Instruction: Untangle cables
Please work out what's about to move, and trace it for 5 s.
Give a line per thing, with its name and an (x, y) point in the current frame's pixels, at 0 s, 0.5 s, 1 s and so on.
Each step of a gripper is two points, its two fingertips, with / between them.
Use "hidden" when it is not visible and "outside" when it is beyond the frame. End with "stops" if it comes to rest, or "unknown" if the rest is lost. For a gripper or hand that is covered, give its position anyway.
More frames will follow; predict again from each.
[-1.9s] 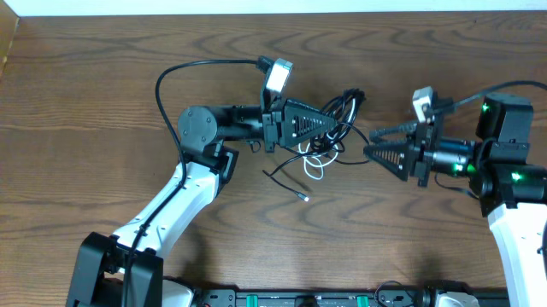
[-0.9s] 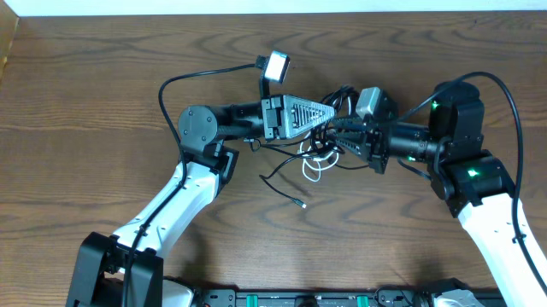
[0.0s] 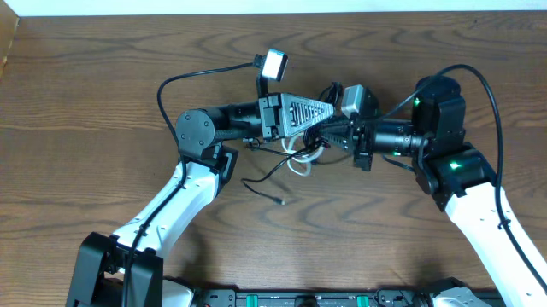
black cable: (313, 133) (335, 125) (327, 125) (325, 119) (320, 112) (308, 116) (299, 111) (301, 107) (310, 118) (327, 141) (347, 155)
white cable: (309, 145) (333, 152) (319, 145) (312, 139) (314, 130) (299, 131) (282, 127) (284, 125) (303, 130) (324, 144) (342, 152)
robot's left gripper: (333, 110)/(333, 110) (333, 109)/(333, 109) (333, 109)/(333, 109) (329, 89)/(329, 89) (327, 82)/(327, 81) (327, 81)/(327, 81) (325, 78)/(325, 78) (315, 66)/(314, 66) (332, 115)/(331, 116) (339, 141)/(338, 142) (358, 187)/(357, 189)
robot's right gripper: (313, 132)/(313, 130) (362, 132)/(362, 132) (389, 139)/(390, 136) (359, 142)/(365, 144) (336, 123)/(343, 134) (318, 123)/(323, 135) (304, 115)/(310, 130) (280, 133)/(284, 139) (344, 126)/(351, 131) (375, 123)/(392, 125) (370, 118)/(385, 128)

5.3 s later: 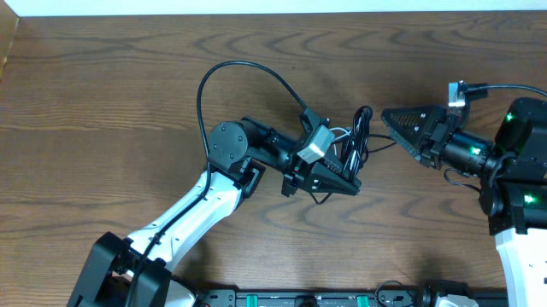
black cable: (353, 151) (354, 153) (348, 130) (366, 142) (362, 167) (358, 164) (350, 170) (349, 171) (343, 163) (338, 149) (337, 152)
white cable: (344, 148) (346, 148) (325, 126) (353, 130) (337, 165) (336, 167) (331, 172) (329, 174) (323, 169) (317, 160) (317, 163)
robot's left gripper: (357, 189)/(356, 191) (359, 185)/(358, 186) (362, 175)/(357, 187) (344, 136)/(332, 177) (341, 125)/(332, 168) (326, 111)/(320, 156) (341, 114)/(335, 161) (360, 132)/(358, 156) (344, 129)/(345, 130) (336, 116)/(337, 117) (336, 120)/(337, 121)
robot's right gripper: (384, 114)/(390, 129) (362, 122)/(364, 133) (349, 106)/(349, 106) (365, 130)/(365, 129) (374, 157)/(374, 157) (371, 148)/(371, 148) (363, 153)/(363, 153) (358, 157)/(358, 157) (365, 130)/(366, 130) (373, 134)/(387, 132) (372, 136)/(383, 130)

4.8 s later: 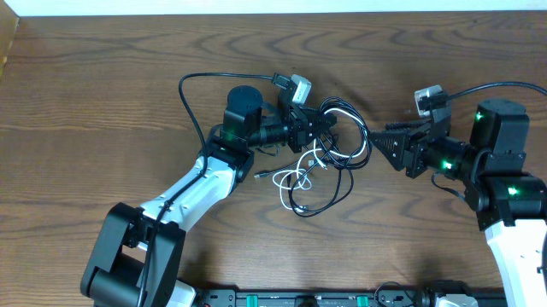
black cable: (337, 150) (338, 155) (303, 127) (280, 109) (316, 135) (318, 135) (325, 140) (327, 142) (327, 152) (325, 164) (325, 167)
white cable: (316, 161) (318, 166) (285, 144) (267, 126) (300, 152) (301, 151) (301, 157) (303, 162) (302, 167) (300, 175) (300, 178)
robot's left gripper: (334, 118)/(335, 119) (341, 125)/(342, 126) (332, 120)/(332, 121) (268, 79)/(269, 79) (307, 99)/(308, 99) (310, 99)/(310, 99) (323, 104)/(323, 104) (321, 106)/(321, 107) (323, 120)/(323, 121) (329, 141)/(328, 142) (329, 140)/(329, 141)
robot's right gripper: (372, 136)/(385, 129) (362, 140)/(366, 137) (368, 159)/(368, 159) (402, 156)/(402, 156) (365, 148)/(370, 149) (349, 141)/(355, 142) (375, 144)/(380, 146) (445, 146)/(453, 153) (393, 118)/(412, 119) (365, 133)/(380, 124) (344, 158)/(356, 147)

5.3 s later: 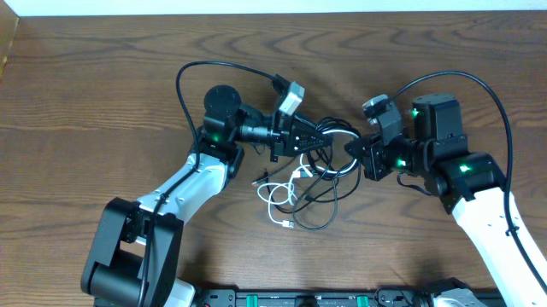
black cable: (325, 165) (339, 166) (399, 142) (359, 151) (347, 147) (346, 139) (342, 141) (334, 147) (330, 148) stops
white cable: (301, 177) (312, 177) (380, 152) (342, 164) (327, 163) (322, 158) (319, 162) (312, 166) (308, 167) stops
robot's left gripper: (332, 140)/(331, 141) (340, 144)/(340, 145) (297, 122)/(297, 125) (301, 117)/(299, 135) (301, 116)/(299, 137) (312, 126)/(309, 148) (336, 125)/(340, 152) (341, 134)/(342, 135) (327, 128)/(329, 129) (327, 129)/(329, 130) (332, 129)/(333, 130)
robot's right gripper: (350, 146)/(350, 146) (387, 150)/(387, 150) (454, 140)/(454, 140) (378, 137)/(378, 137) (369, 140)/(369, 140) (372, 127)/(372, 126) (370, 131)/(370, 131) (369, 136)/(371, 135) (365, 131)/(372, 134) (340, 125)/(347, 139) (348, 112)/(350, 122)

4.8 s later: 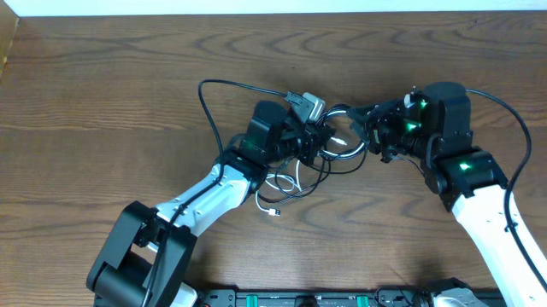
white cable: (306, 166) (306, 165) (306, 164) (306, 161) (307, 161) (309, 163) (309, 163) (311, 164) (312, 165) (313, 167) (313, 179)
robot's left gripper: (332, 130)/(333, 131) (330, 127)/(332, 128) (330, 127)/(332, 128) (324, 121)/(326, 122) (322, 119)/(324, 120) (331, 124)/(333, 125) (329, 124)/(331, 126) (331, 126)/(332, 127) (333, 128)/(335, 130) (337, 131)/(339, 132) (336, 136)/(340, 139)
robot's right gripper: (349, 110)/(352, 121) (345, 108)/(346, 118) (345, 112)/(345, 112) (351, 142)/(351, 142) (358, 112)/(368, 127) (345, 111)/(349, 121) (351, 111)/(354, 119) (352, 109)/(356, 121) (353, 115)/(353, 117) (354, 114)/(354, 117) (350, 119)/(350, 119)

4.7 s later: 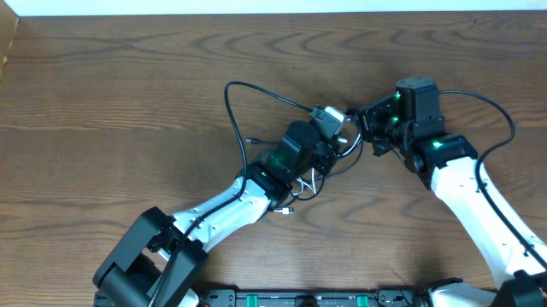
black cable: (327, 149) (324, 158) (342, 148) (347, 145) (346, 145) (346, 136) (349, 130) (350, 141) (350, 145) (348, 141) (363, 163)
white cable: (315, 168) (320, 179) (347, 165) (346, 165) (345, 167) (347, 161) (354, 157) (357, 166) (356, 166) (356, 162) (373, 180)
robot's left gripper: (338, 132)/(340, 133) (332, 133)/(347, 145) (326, 133)/(350, 151) (300, 125)/(333, 145) (282, 121)/(317, 137) (281, 122)/(315, 138) (299, 118)/(333, 135) (313, 114)/(347, 128) (325, 130)/(326, 131) (326, 130)/(327, 131) (348, 155)/(349, 156)
robot's right gripper: (353, 116)/(353, 116) (352, 119)/(352, 119) (362, 107)/(362, 107) (363, 100)/(373, 111) (339, 93)/(347, 103) (335, 68)/(335, 68) (343, 81)/(343, 81) (341, 87)/(341, 87) (350, 90)/(350, 90) (363, 80)/(362, 82) (377, 52)/(373, 63)

